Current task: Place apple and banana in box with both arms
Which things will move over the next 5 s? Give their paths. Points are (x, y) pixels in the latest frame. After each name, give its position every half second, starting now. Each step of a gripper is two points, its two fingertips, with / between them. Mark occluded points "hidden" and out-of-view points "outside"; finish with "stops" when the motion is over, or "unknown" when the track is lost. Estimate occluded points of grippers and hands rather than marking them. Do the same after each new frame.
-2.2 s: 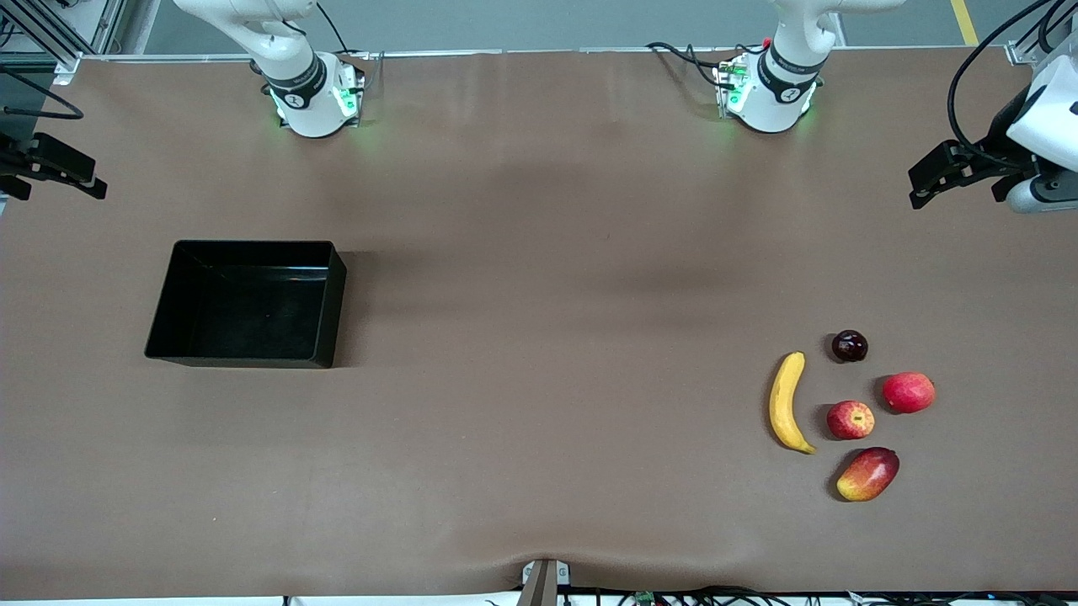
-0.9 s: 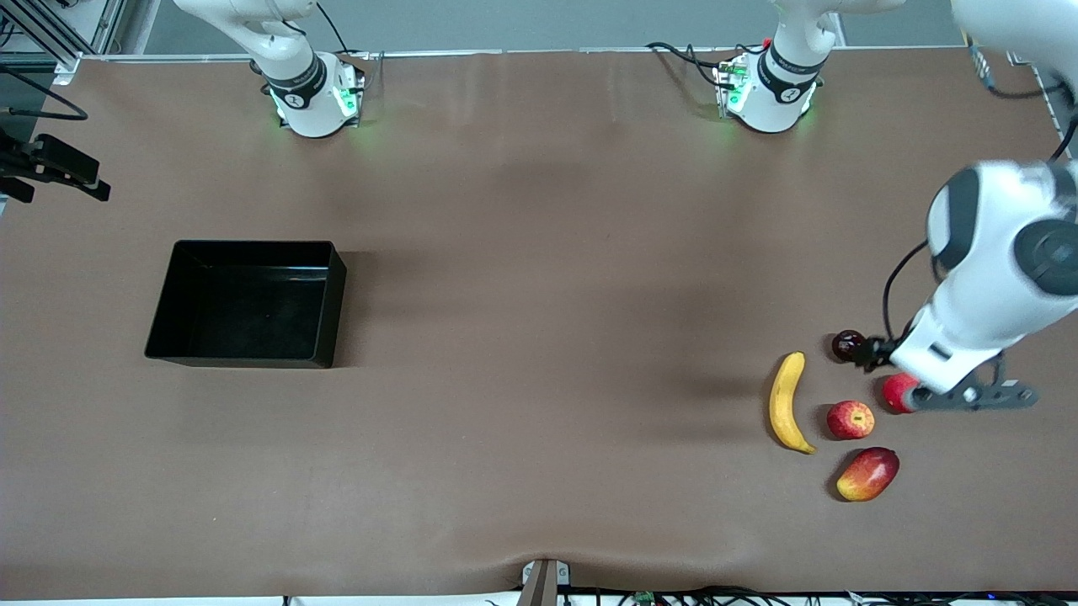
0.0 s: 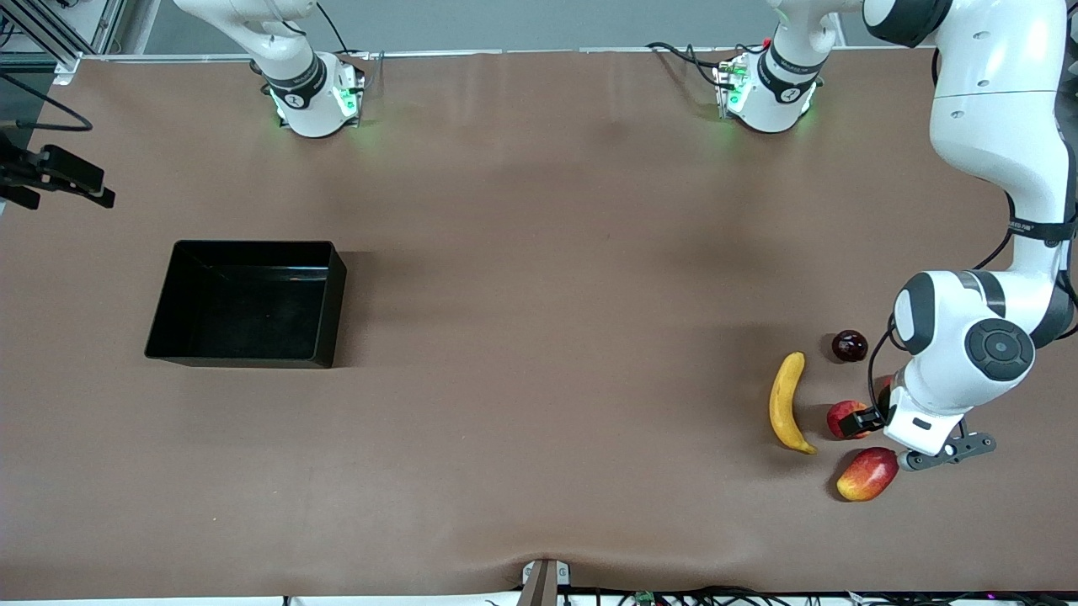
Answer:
black box: (248, 303) (248, 303) (248, 303) (248, 303) (248, 303) (250, 300) (265, 290) (318, 295) (443, 314) (553, 327) (601, 321)
red-yellow apple: (851, 419) (851, 419) (851, 419) (851, 417) (863, 395) (900, 346) (916, 326) (915, 322) (918, 317) (911, 311) (862, 304)
robot's left gripper: (849, 433)/(896, 419) (838, 429)/(881, 412) (835, 424)/(869, 411) (835, 424)/(864, 413) (845, 400)/(879, 389) (884, 341)/(926, 331) (895, 323)/(940, 316) (894, 321)/(939, 314) (896, 318)/(941, 310) (896, 307)/(942, 300) (845, 298)/(885, 290)
robot's right gripper: (41, 203)/(110, 202) (61, 235)/(124, 236) (68, 284)/(125, 284) (106, 308)/(154, 306) (145, 304)/(179, 303) (177, 295)/(180, 294) (179, 288)/(181, 288) (231, 292)/(233, 292) (352, 300)/(354, 300) (472, 307)/(475, 307) (522, 304)/(524, 304)

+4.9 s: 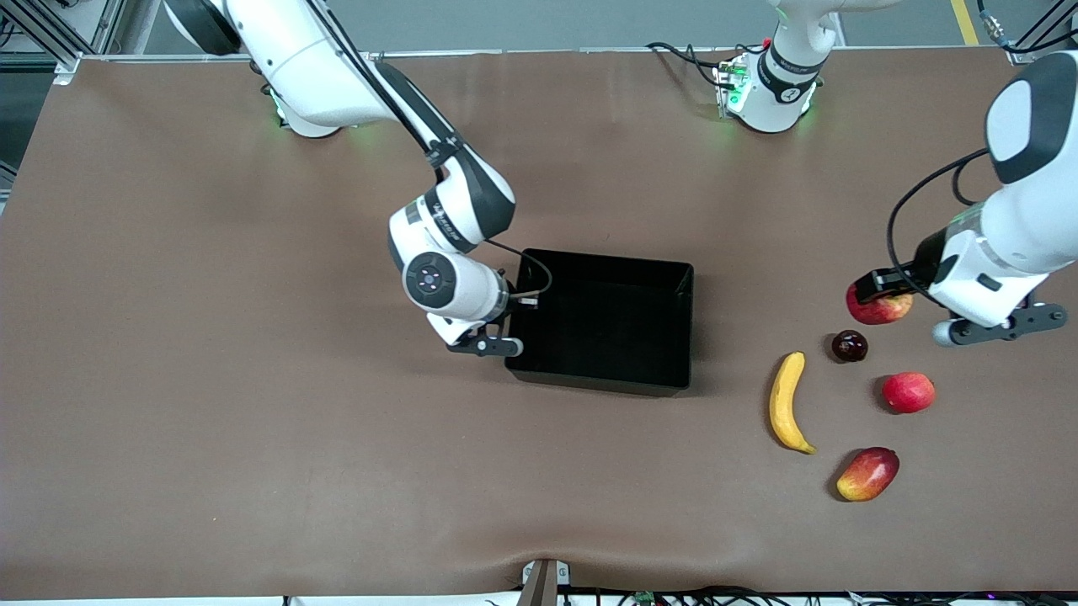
red-yellow apple: (879, 301) (793, 315) hidden hidden hidden hidden hidden hidden hidden hidden (637, 306)
robot's left gripper: (859, 299)/(899, 291) (774, 313)/(811, 304) (673, 345)/(704, 332) (610, 341)/(637, 328) (589, 336)/(615, 322) (591, 327)/(617, 312) (603, 321)/(629, 305) (620, 316)/(645, 299) (619, 323)/(654, 300) (652, 332)/(698, 306) (748, 365)/(801, 358)
robot's right gripper: (518, 304)/(521, 305) (516, 308)/(527, 308) (451, 321)/(497, 322) (318, 334)/(368, 343) (152, 302)/(206, 309) (100, 209)/(163, 212) (88, 190)/(152, 187) (71, 190)/(141, 189) stops

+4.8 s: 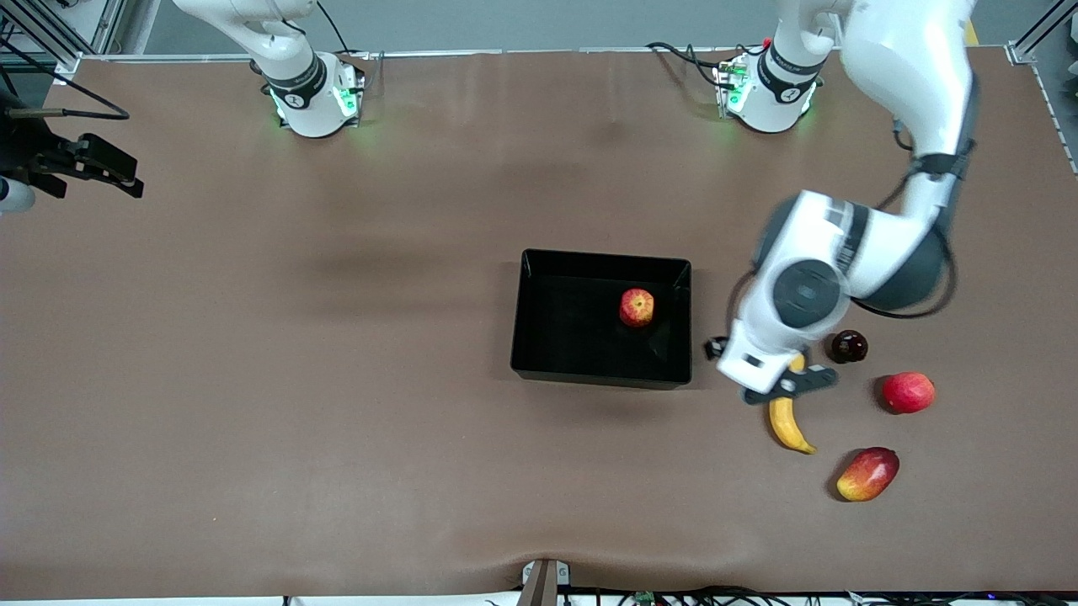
yellow banana: (787, 402) (787, 402) (787, 402) (795, 401) (712, 366) (611, 332) (570, 323) stops
robot's left gripper: (723, 353)/(775, 340) (753, 392)/(803, 393) (763, 404)/(798, 408) (781, 412)/(800, 415) (703, 367)/(724, 371) (586, 323)/(605, 324) (539, 325)/(556, 326) (544, 325)/(561, 326) (536, 335)/(573, 336) (651, 341)/(710, 329) (793, 313)/(859, 292)

